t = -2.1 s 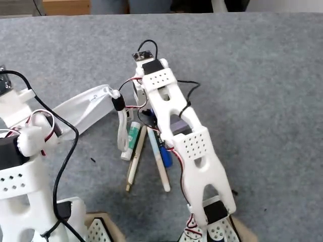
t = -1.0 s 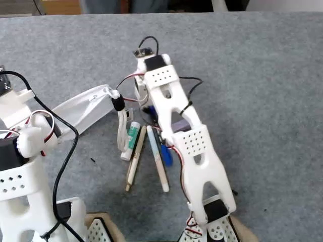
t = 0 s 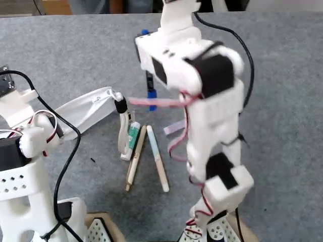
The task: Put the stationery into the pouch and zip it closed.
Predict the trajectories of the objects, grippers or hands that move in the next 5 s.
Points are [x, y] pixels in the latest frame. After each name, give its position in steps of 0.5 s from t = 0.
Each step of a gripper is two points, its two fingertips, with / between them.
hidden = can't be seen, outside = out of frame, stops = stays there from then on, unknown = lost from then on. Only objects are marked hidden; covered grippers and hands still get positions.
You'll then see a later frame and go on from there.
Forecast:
blue and black pen: [149, 70] [110, 68] [70, 79] [68, 78] [70, 81] hidden hidden hidden hidden hidden hidden
coiled white USB cable: [122, 122] [128, 126] [129, 127] stops
right gripper: [140, 39]/[151, 37] [88, 36]/[100, 27] [44, 50]/[57, 41] [42, 50]/[54, 40] [44, 54]/[56, 44] [72, 42]/[93, 31] [118, 21]/[153, 9] [165, 48]/[198, 41] [192, 83]/[219, 80] [188, 106]/[212, 101] [184, 122]/[203, 112]

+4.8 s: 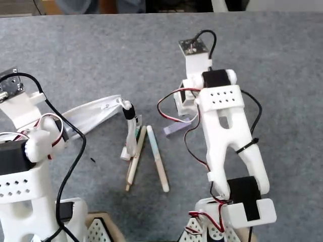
right gripper: [186, 115]/[208, 110] [183, 130]/[197, 115] [180, 140]/[184, 119] [172, 142]/[172, 120] [173, 137]/[170, 118] [174, 135]/[171, 122] [175, 134]/[172, 124] [174, 132]/[171, 122] [173, 127]/[170, 117] [174, 103]/[176, 94] [169, 75]/[175, 67]

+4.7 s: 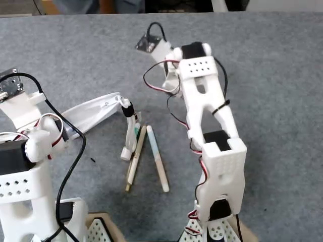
purple eraser: hidden hidden hidden [115, 41] [76, 63] [72, 71] [81, 77] [88, 82] [88, 84] [87, 85] [85, 86]
right gripper: [175, 89]/[179, 80] [165, 66]/[172, 58] [144, 47]/[154, 39] [104, 45]/[117, 36] [63, 68]/[78, 55] [59, 76]/[74, 63] [69, 82]/[84, 70] [77, 87]/[91, 76] [78, 89]/[92, 79] [78, 91]/[93, 83] [76, 92]/[91, 84]

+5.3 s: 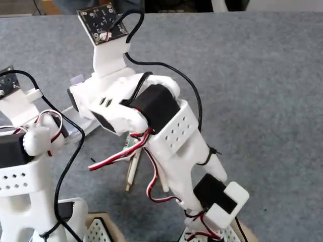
right gripper: [75, 93]/[89, 85] [72, 91]/[86, 79] [77, 112]/[85, 99] [85, 133]/[87, 119] [89, 143]/[89, 129] [90, 146]/[89, 131] [90, 146]/[88, 131] [91, 147]/[88, 130] [92, 148]/[88, 123] [93, 147]/[89, 109] [101, 137]/[100, 97]

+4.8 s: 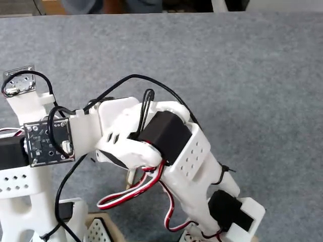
translucent zip pouch: hidden hidden hidden [87, 125] [81, 125] stops
blue and black pen: hidden hidden hidden [87, 130] [80, 131] stops
pastel blue and pink pen: [158, 159] [158, 159] [158, 159] [158, 159] [158, 159] [158, 159] [158, 159] [158, 159] [158, 159] [158, 159] [161, 147]
coiled white USB cable: hidden hidden hidden [126, 138] [116, 136] stops
left gripper: [63, 143]/[67, 141] [62, 144]/[65, 142] [60, 145]/[64, 143] [59, 146]/[63, 144] [50, 147]/[54, 145] stops
right gripper: [94, 144]/[91, 103] [111, 126]/[113, 88] [128, 108]/[135, 73] [145, 89]/[156, 58] [154, 106]/[169, 88] [155, 126]/[170, 109] [148, 137]/[163, 124] [144, 142]/[159, 130] [143, 142]/[158, 131] [142, 141]/[156, 133] [148, 130]/[159, 124]

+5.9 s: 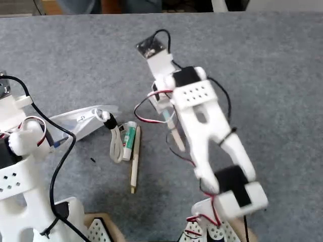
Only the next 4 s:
pastel blue and pink pen: [169, 120] [132, 76] [107, 88] [107, 88] [107, 88] [107, 88] [107, 88] [107, 88] [105, 91]
right gripper: [159, 106]/[165, 102] [158, 57]/[165, 52] [140, 71]/[146, 65] [132, 82]/[140, 74] [125, 90]/[136, 80] [120, 94]/[133, 82] [117, 99]/[130, 86] [114, 103]/[126, 91] [115, 105]/[122, 98]

